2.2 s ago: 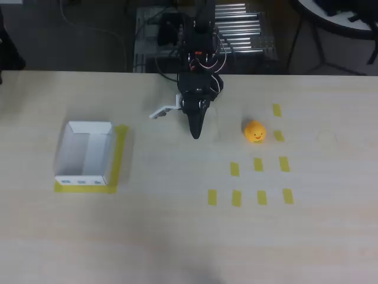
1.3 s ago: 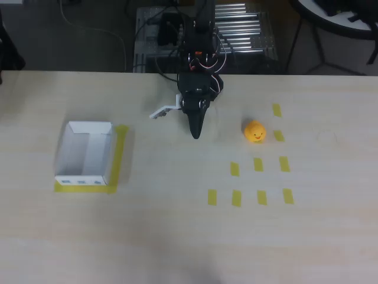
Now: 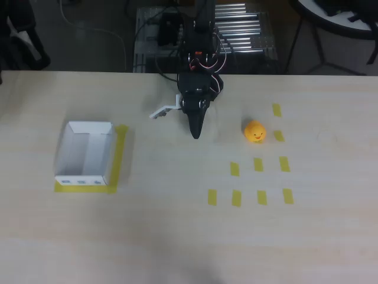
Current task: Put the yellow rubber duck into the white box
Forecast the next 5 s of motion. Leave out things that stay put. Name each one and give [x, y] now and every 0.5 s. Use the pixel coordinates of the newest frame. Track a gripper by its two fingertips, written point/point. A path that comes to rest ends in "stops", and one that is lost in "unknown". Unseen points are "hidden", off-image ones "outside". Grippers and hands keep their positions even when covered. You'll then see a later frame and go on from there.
yellow rubber duck: [255, 131] [255, 131] [255, 131] [255, 131] [255, 131] [255, 131] [255, 131] [255, 131] [253, 130] [251, 129] [216, 104]
gripper: [197, 140]/[197, 140] [197, 140]/[197, 140] [200, 137]/[200, 137] [213, 113]/[213, 113] [219, 107]/[231, 114] [233, 109]/[269, 122] [237, 121]/[271, 134] [241, 124]/[274, 138] [242, 128]/[272, 141] [244, 131]/[250, 134] [241, 123]/[247, 125]

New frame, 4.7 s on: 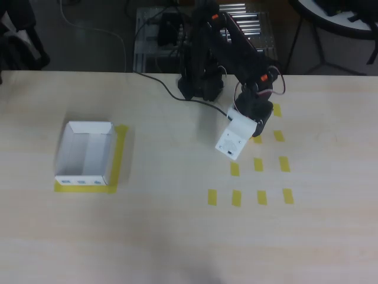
yellow rubber duck: [249, 128] [193, 88] [141, 99] [110, 114] [82, 125] [82, 138] [80, 141] [75, 144] [74, 169] stops
gripper: [245, 131]/[251, 135] [198, 102]/[200, 101] [124, 91]/[122, 88] [109, 120]/[106, 120] [78, 127]/[74, 128] [80, 142]/[76, 144] [79, 142]/[75, 145] [75, 143]/[67, 147] [76, 144]/[68, 149] [102, 138]/[102, 138] [194, 102]/[194, 102]

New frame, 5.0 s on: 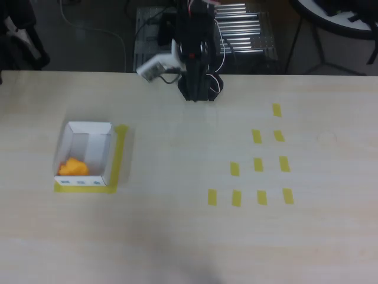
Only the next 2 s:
gripper: [194, 102]/[194, 102] [200, 135]/[200, 135] [198, 139]/[198, 139] stops

